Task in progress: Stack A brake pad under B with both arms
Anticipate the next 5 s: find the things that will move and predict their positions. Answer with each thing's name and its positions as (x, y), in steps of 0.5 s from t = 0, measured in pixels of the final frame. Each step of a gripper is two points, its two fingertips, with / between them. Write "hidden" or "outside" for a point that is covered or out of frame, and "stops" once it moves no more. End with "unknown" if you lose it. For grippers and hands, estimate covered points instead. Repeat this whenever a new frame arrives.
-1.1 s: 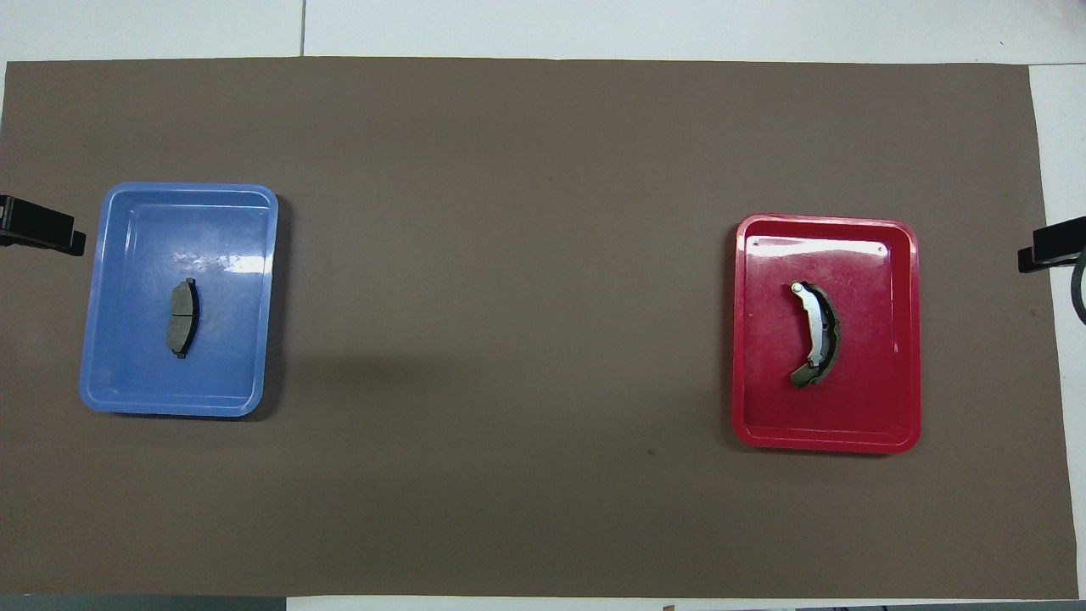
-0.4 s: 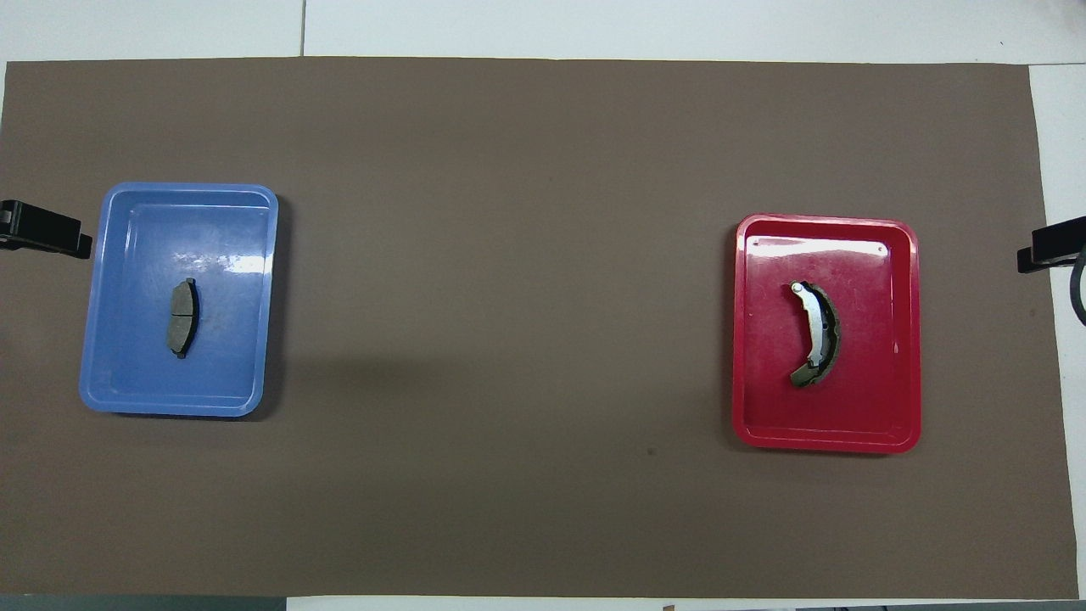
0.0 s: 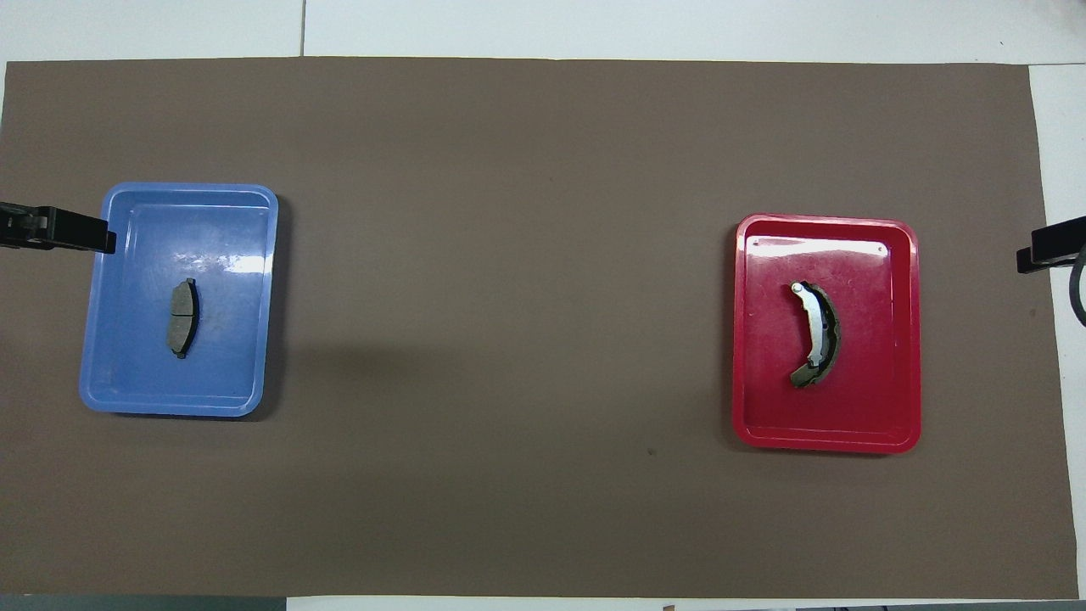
small grey brake pad: (183, 317) (183, 317) (183, 317) (183, 317) (182, 317) (203, 312) (325, 302) (452, 300) (492, 307) (500, 311) (501, 311)
curved brake shoe: (816, 333) (816, 333) (816, 333) (816, 333) (816, 333) (816, 333) (816, 333) (816, 333) (838, 306) (852, 291) (797, 260)
robot's left gripper: (91, 238)/outside (152, 270)/(77, 269) (197, 295)/(135, 293) (204, 301)/(147, 299) (197, 306)/(152, 304) (183, 295)/(158, 294) (297, 270)/(270, 271) (461, 280)/(435, 286) (498, 285)/(474, 291) (518, 274)/(468, 285) (392, 235)/(326, 246)
robot's right gripper: outside/(1029, 260) outside/(1020, 269) (1061, 273)/(973, 270) (977, 285)/(900, 285) (871, 289)/(807, 293) (850, 314)/(794, 318) (840, 327)/(799, 331) (832, 330)/(806, 332) (857, 302)/(828, 305) (873, 287)/(842, 289) (818, 261)/(786, 261)

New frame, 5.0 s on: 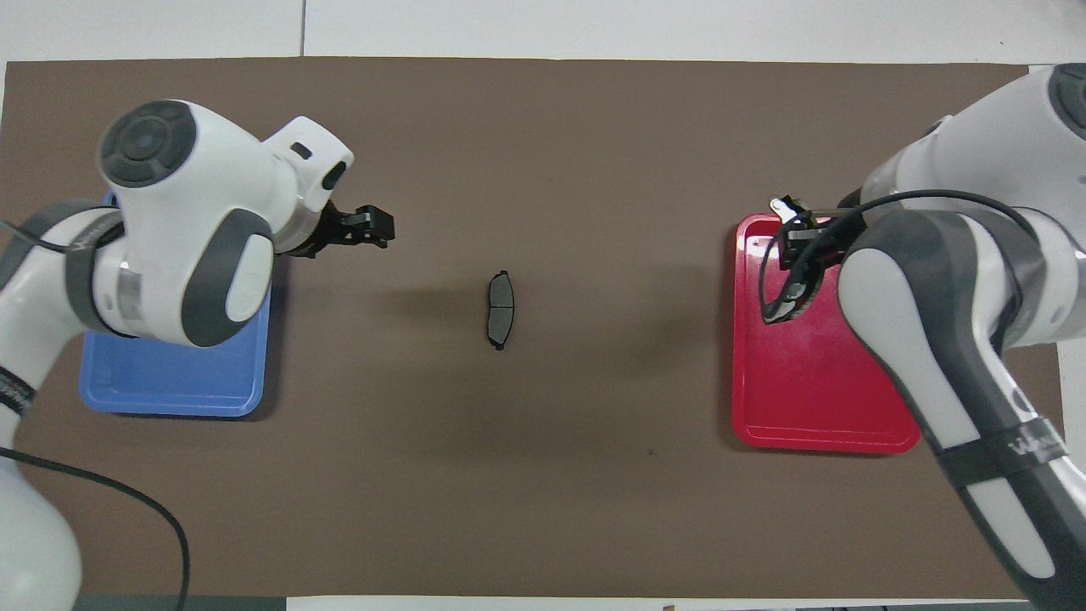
curved brake shoe: (796, 260) (588, 273) (490, 289) hidden hidden hidden hidden hidden (502, 319) stops
robot's left gripper: (388, 235)/(323, 246) (176, 232)/(104, 244) (56, 258)/outside (53, 276)/outside (55, 277)/outside (48, 279)/outside stops
robot's right gripper: (815, 261)/(783, 260) (614, 279)/(582, 274) (519, 291)/(491, 286) (529, 301)/(502, 298) (533, 309)/(507, 309) (529, 312)/(502, 313) (528, 317)/(499, 318) (540, 313)/(480, 314) (705, 235)/(634, 224) (982, 238)/(900, 229) outside/(1010, 260)

